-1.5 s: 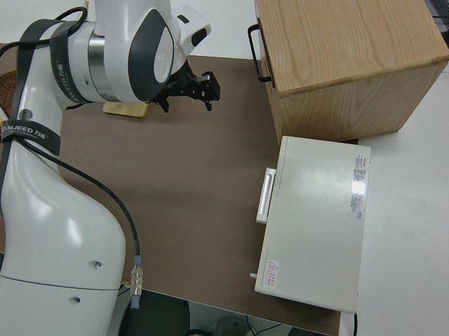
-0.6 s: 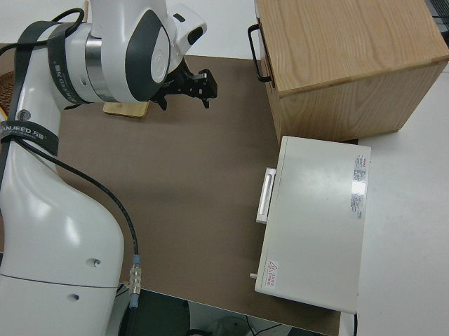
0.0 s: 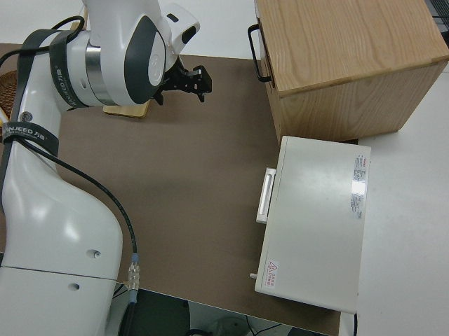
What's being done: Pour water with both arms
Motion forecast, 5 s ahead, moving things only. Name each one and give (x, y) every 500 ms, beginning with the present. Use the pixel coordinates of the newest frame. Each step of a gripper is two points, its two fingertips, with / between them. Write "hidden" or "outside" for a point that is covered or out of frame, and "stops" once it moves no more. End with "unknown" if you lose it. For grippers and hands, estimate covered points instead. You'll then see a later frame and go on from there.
robot's right gripper: (188, 89)/(152, 95) (152, 74)/(120, 89) (143, 60)/(117, 81) (141, 58)/(116, 78) (142, 58)/(118, 78) (143, 56)/(120, 76) (145, 56)/(122, 75) (134, 60)/(113, 79) (132, 56)/(115, 75) (131, 57)/(119, 73) (132, 61)/(123, 73)

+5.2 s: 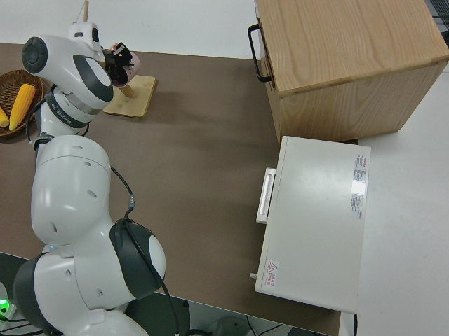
pink mug: (124, 70) (124, 70) (124, 70) (124, 70) (123, 70) (123, 70) (124, 69) (124, 69) (124, 69) (126, 67) (135, 67)
robot's right gripper: (131, 63)/(124, 72) (130, 63)/(125, 71) (129, 64)/(125, 69) (128, 64)/(125, 68) (129, 63)/(128, 65) (130, 62)/(129, 64) (132, 62)/(131, 64) (132, 62)/(131, 63) (132, 61)/(131, 62) (134, 59)/(132, 61) (138, 58)/(136, 59)

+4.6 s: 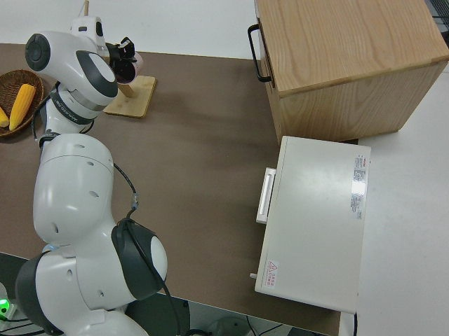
pink mug: (127, 67) (137, 67) (146, 68) (154, 69) (140, 85) (126, 102) (110, 116) (76, 119) (47, 123) (32, 132) (28, 141)
robot's right gripper: (134, 59)/(133, 61) (139, 58)/(138, 59) (150, 59)/(148, 60) (164, 59)/(163, 61) (168, 81)/(167, 82) (159, 108)/(158, 108) (124, 121)/(122, 120) (78, 127)/(76, 126) (40, 136)/(38, 135) (32, 142)/(31, 141) (29, 151)/(28, 150)

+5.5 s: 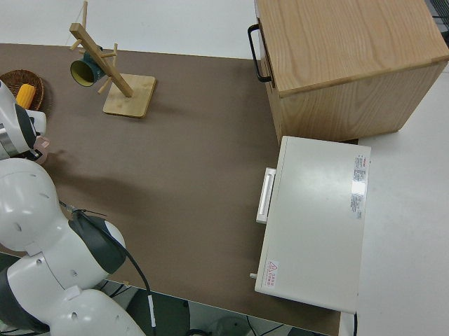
robot's right gripper: (32, 159)/(30, 158) (33, 162)/(32, 161) (38, 165)/(28, 157) (42, 167)/(22, 151) (33, 159)/(13, 143) (60, 146)/(35, 140) (110, 114)/(81, 119) (155, 88)/(122, 97) (197, 80)/(160, 87) (209, 107)/(169, 109) (215, 122)/(175, 123)

